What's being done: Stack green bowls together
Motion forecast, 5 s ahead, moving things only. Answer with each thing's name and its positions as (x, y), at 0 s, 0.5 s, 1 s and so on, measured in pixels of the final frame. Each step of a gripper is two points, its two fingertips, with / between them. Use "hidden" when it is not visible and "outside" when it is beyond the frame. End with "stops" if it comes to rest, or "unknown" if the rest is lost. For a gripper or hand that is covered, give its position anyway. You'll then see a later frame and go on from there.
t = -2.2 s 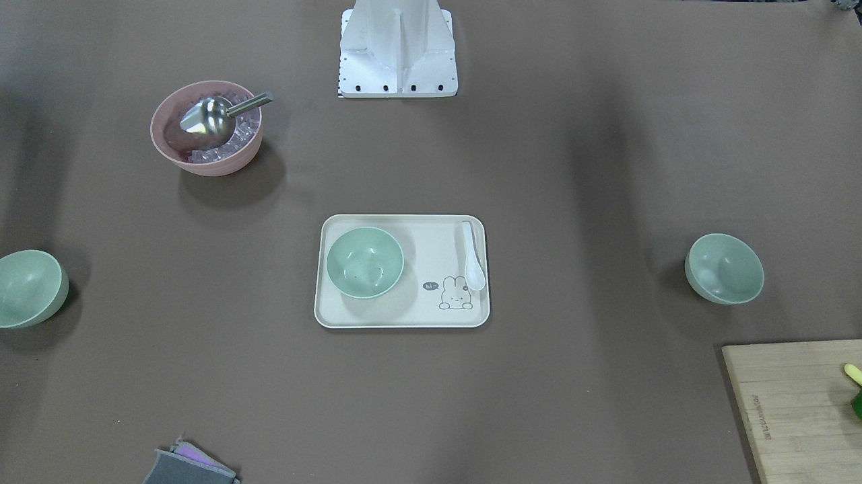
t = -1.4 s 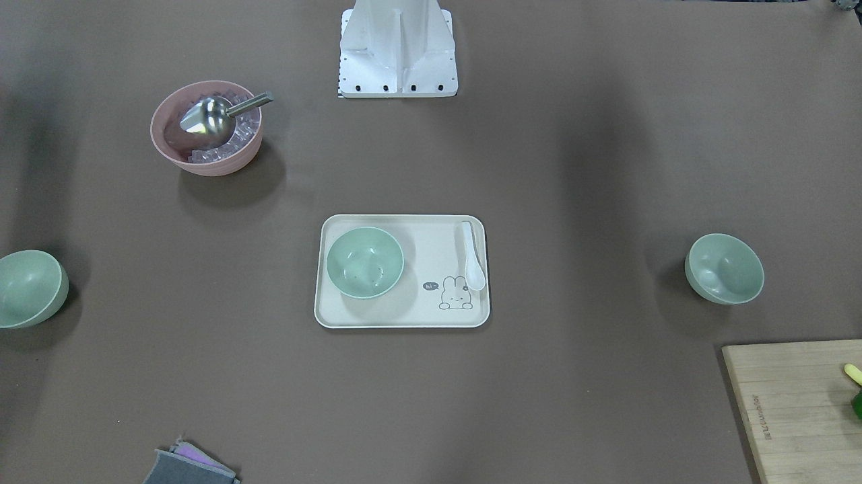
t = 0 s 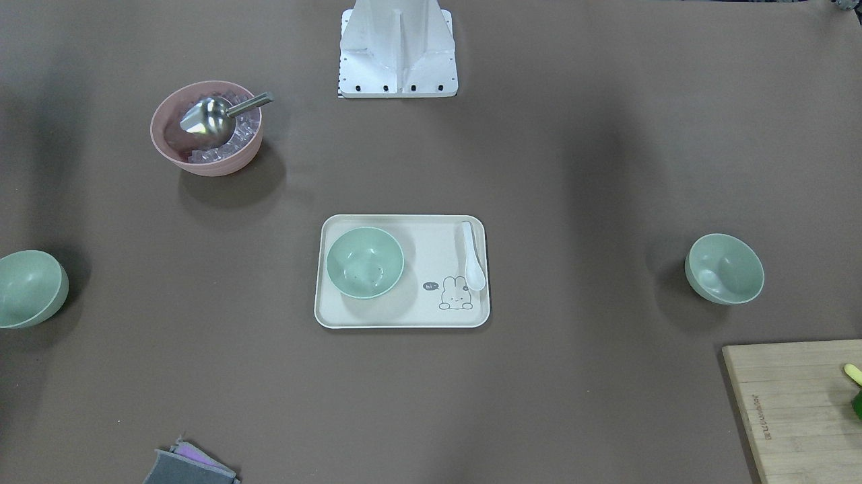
green bowl: (725, 269) (725, 269) (725, 269) (725, 269) (725, 269) (725, 269) (725, 269) (708, 261) (685, 249) (662, 238) (578, 223)
robot's left gripper: outside outside/(841, 194) (822, 226)/(778, 225) (797, 261)/(754, 262) (782, 271)/(738, 270) (780, 270)/(738, 267) (773, 270)/(739, 268) (750, 270)/(748, 270) (732, 260)/(731, 260) (708, 243)/(706, 243) (632, 223)/(630, 223)

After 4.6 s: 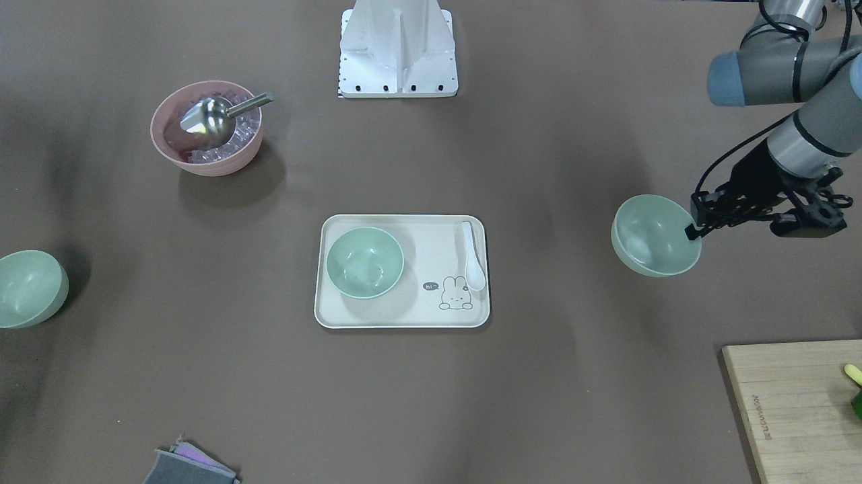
green bowl: (656, 235) (553, 220) (459, 214) (396, 227) (373, 245) (359, 258) stops
robot's left gripper: (692, 237)/(691, 237) (604, 218)/(602, 218) (493, 205)/(492, 206) (434, 221)/(432, 222) (400, 241)/(398, 242) (399, 248)/(397, 248) stops

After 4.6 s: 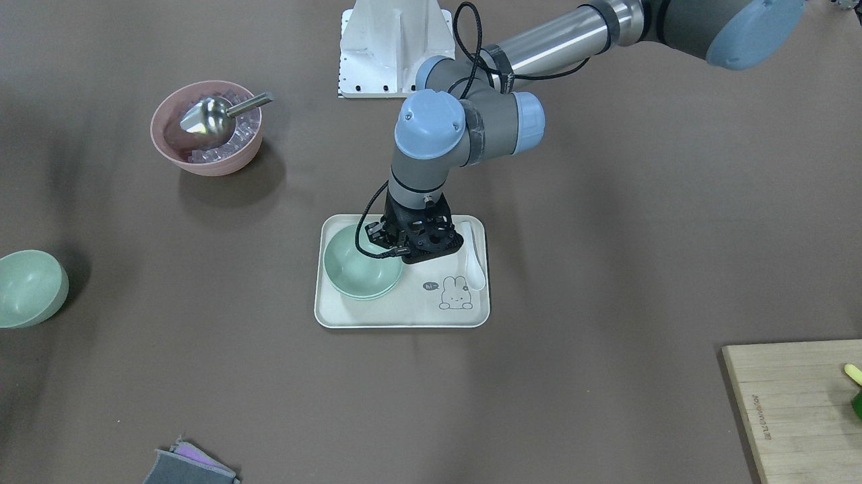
green bowl: (28, 289) (28, 289) (28, 289) (28, 289) (28, 289) (28, 289) (28, 289) (28, 289) (28, 289) (29, 290) (55, 293)
robot's left gripper: (400, 250)/(398, 251) (400, 251)/(398, 251) (405, 252)/(398, 253) (414, 235)/(369, 241) (482, 214)/(434, 219) (627, 210)/(574, 209) (820, 214)/(761, 201) outside/(827, 187) stops
robot's right gripper: outside outside outside outside outside outside outside outside (1, 296)/outside stops

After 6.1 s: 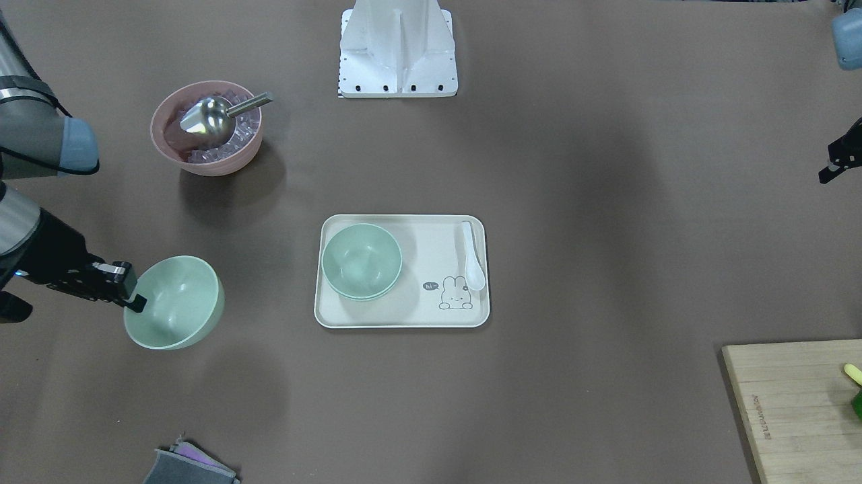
green bowl: (174, 302) (258, 284) (318, 270) (337, 262) (357, 253) (359, 252) (360, 252) (361, 251) stops
robot's right gripper: (141, 307)/(139, 308) (234, 290)/(231, 290) (296, 267)/(294, 267) (320, 255)/(317, 255) (323, 253)/(321, 253) (328, 251)/(326, 251) stops

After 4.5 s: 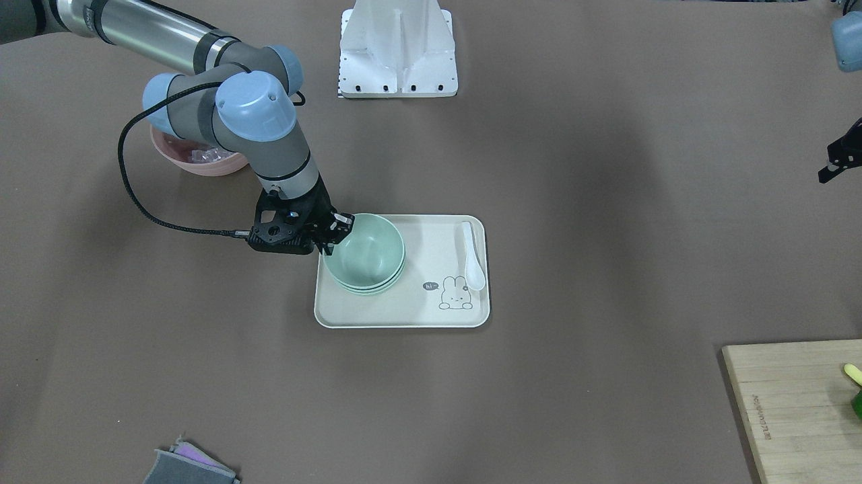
robot's left gripper: outside/(823, 180) outside/(823, 180) outside/(823, 179) outside/(823, 180) outside/(823, 180) outside/(823, 180) outside/(822, 180) outside/(823, 180) outside/(845, 176) outside outside
robot's right gripper: (329, 251)/(327, 251) (332, 250)/(329, 250) (334, 250)/(332, 250) (333, 252)/(331, 252) (333, 252)/(331, 252) (339, 257)/(323, 256) (351, 256)/(306, 254) (331, 258)/(279, 257) (247, 270)/(187, 275) (96, 282)/(25, 295) outside

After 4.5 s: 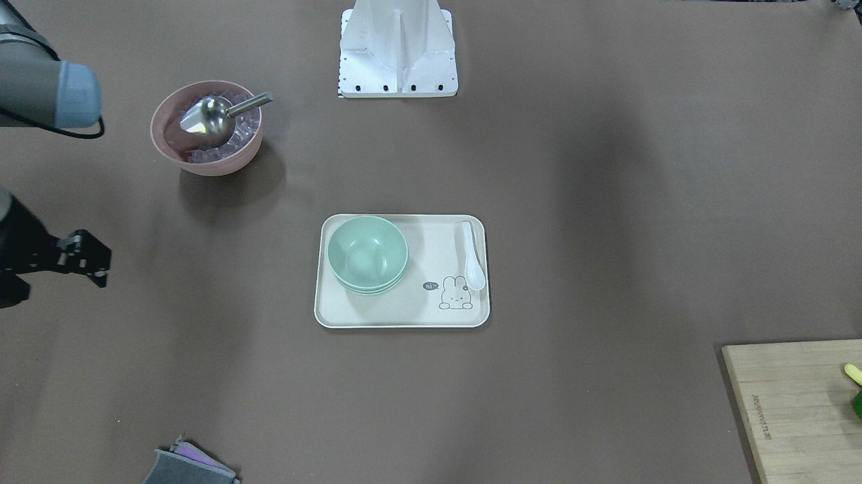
robot's right gripper: (101, 283)/(30, 295) outside outside outside outside stops

